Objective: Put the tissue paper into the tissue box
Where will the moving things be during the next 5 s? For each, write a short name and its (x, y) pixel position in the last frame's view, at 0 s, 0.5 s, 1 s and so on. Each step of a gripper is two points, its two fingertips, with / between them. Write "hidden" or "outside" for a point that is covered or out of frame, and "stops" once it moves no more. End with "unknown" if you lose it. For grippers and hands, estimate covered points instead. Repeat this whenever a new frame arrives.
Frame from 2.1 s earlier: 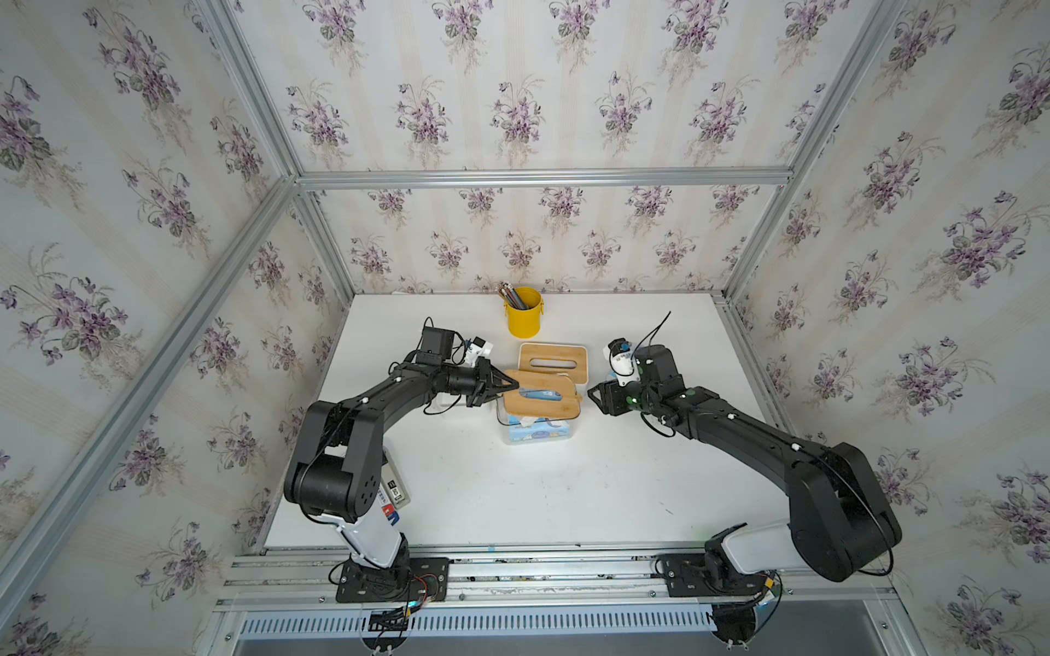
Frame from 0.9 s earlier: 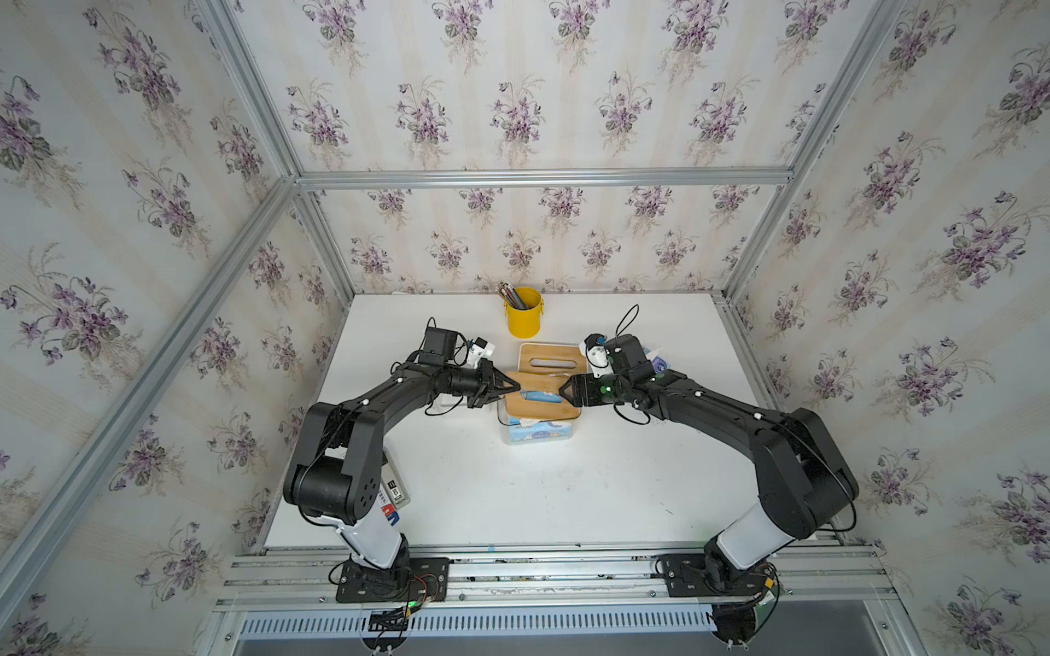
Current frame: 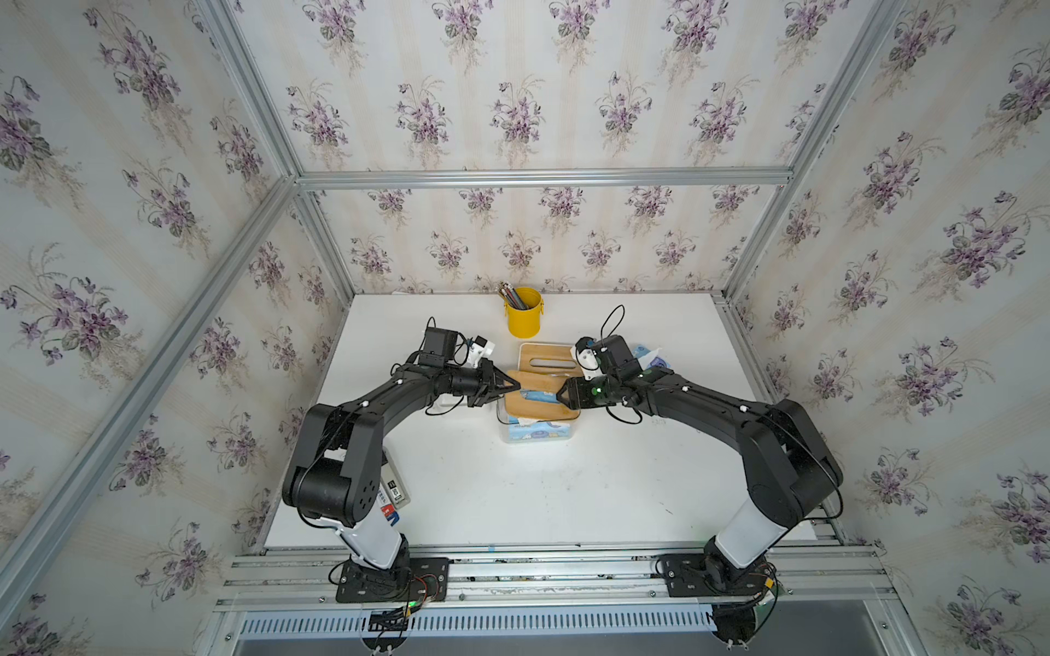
robot's left gripper: (518, 389)/(520, 386) (514, 392)/(520, 386) (500, 392)/(513, 384) (489, 399)/(509, 393) (494, 396)/(511, 390) (495, 394)/(509, 388) (498, 393)/(510, 390) stops

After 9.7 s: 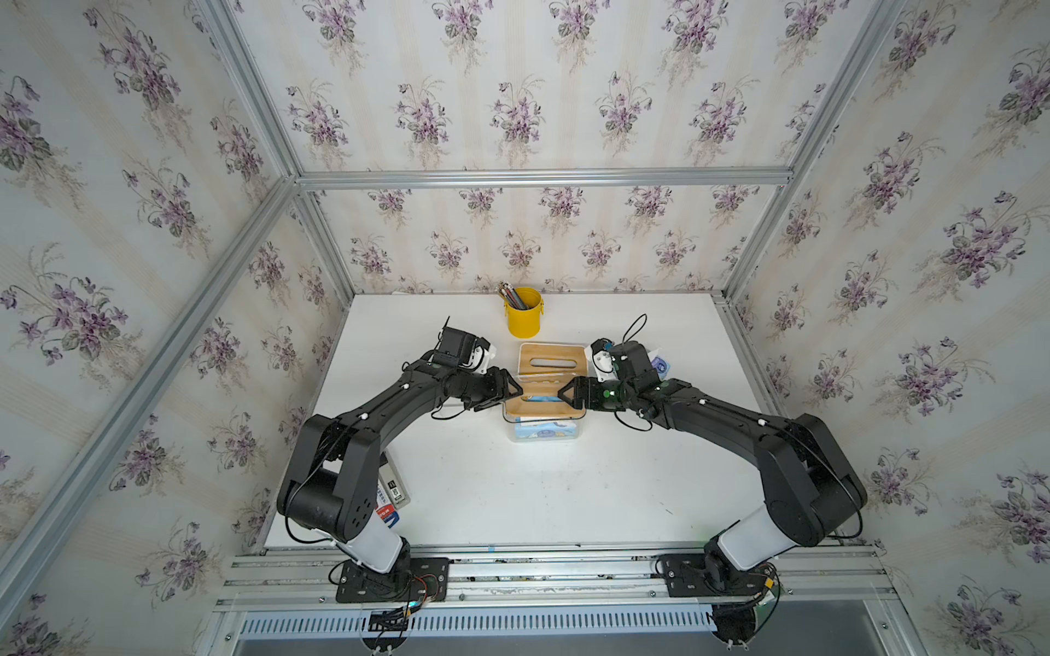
robot's left gripper: (504, 399)/(522, 392) (496, 408)/(516, 401) (505, 411)/(519, 407) (506, 412)/(520, 407) (503, 413)/(520, 407) (497, 407)/(519, 401) (486, 396)/(513, 391) stops
robot's right gripper: (558, 395)/(581, 397) (558, 395)/(580, 397) (557, 394)/(579, 396) (558, 393)/(580, 395) (561, 390)/(587, 390) (569, 381)/(596, 376) (545, 401)/(563, 390) (544, 406)/(553, 400) stops

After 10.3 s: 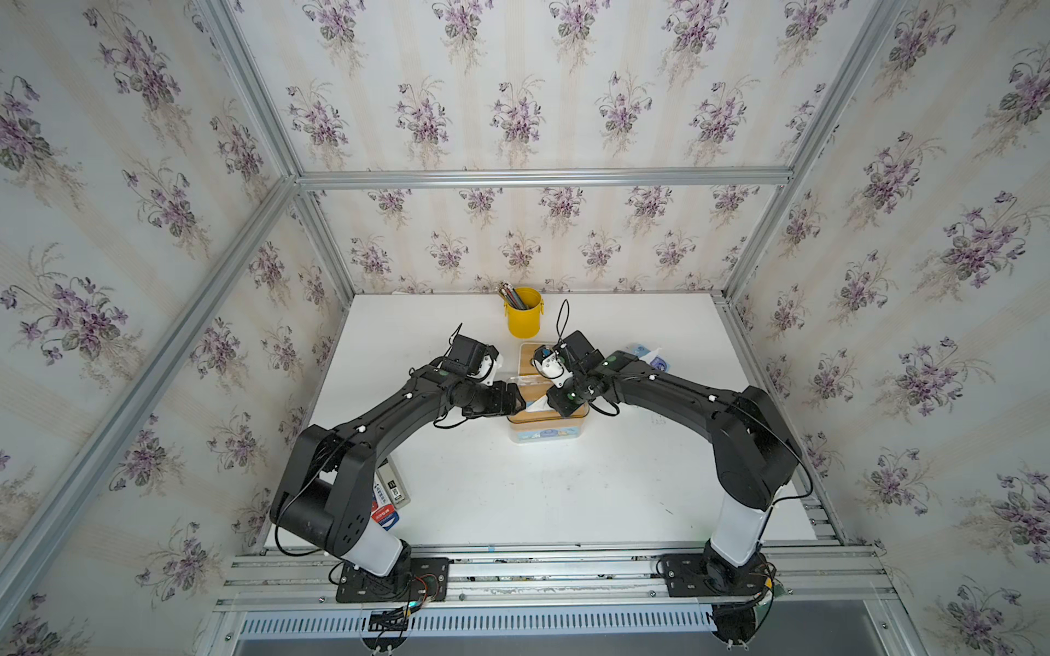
robot's left gripper: (496, 409)/(525, 406) (494, 411)/(523, 409) (492, 413)/(521, 412) (491, 414)/(519, 413) (501, 404)/(517, 403) (500, 399)/(510, 400) (501, 403)/(510, 404) stops
robot's right gripper: (549, 404)/(557, 398) (552, 397)/(553, 396) (550, 393)/(552, 393) (552, 389)/(553, 389) (549, 395)/(555, 392) (550, 397)/(558, 393) (552, 395)/(560, 390) (555, 410)/(565, 403) (551, 423)/(565, 413) (547, 430)/(567, 411) (547, 421)/(562, 407)

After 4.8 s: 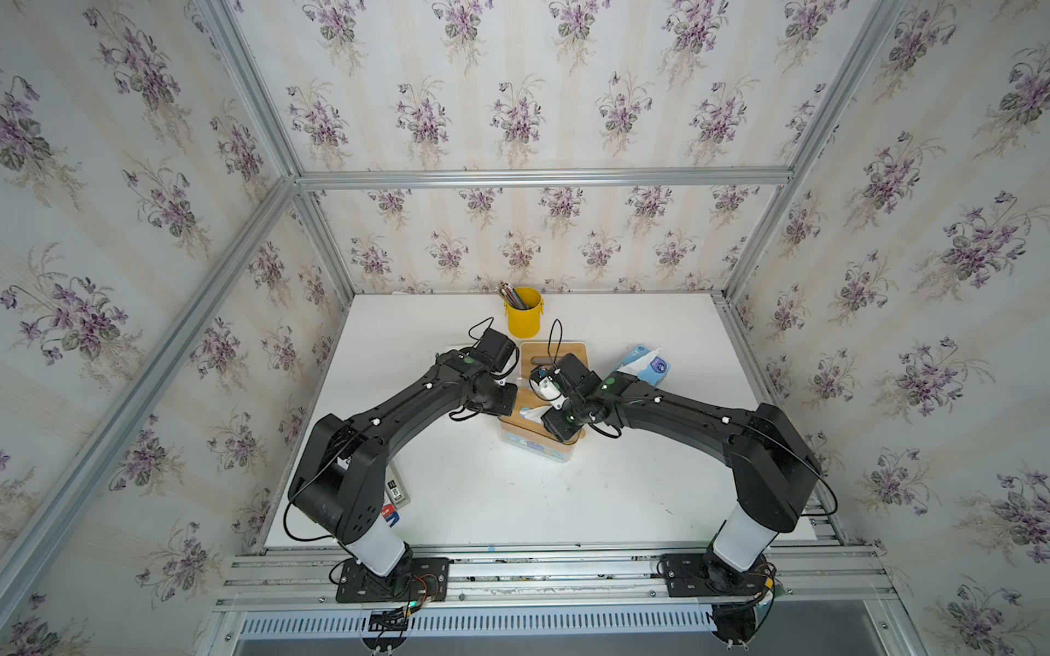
robot's left gripper: (501, 406)/(503, 406) (502, 409)/(504, 410) (503, 409)/(505, 409) (503, 408)/(505, 408) (502, 408)/(504, 409) (497, 409)/(499, 410) (490, 414)/(492, 414) (493, 409)/(503, 409) (480, 397)/(505, 398) (472, 391)/(502, 395) (465, 390)/(496, 395)
robot's right gripper: (547, 427)/(564, 411) (547, 413)/(559, 403) (552, 399)/(558, 394) (545, 408)/(560, 396) (540, 426)/(550, 416) (539, 417)/(551, 406) (549, 402)/(562, 392) (559, 389)/(576, 380) (565, 395)/(583, 389) (567, 397)/(579, 393) (566, 394)/(574, 391)

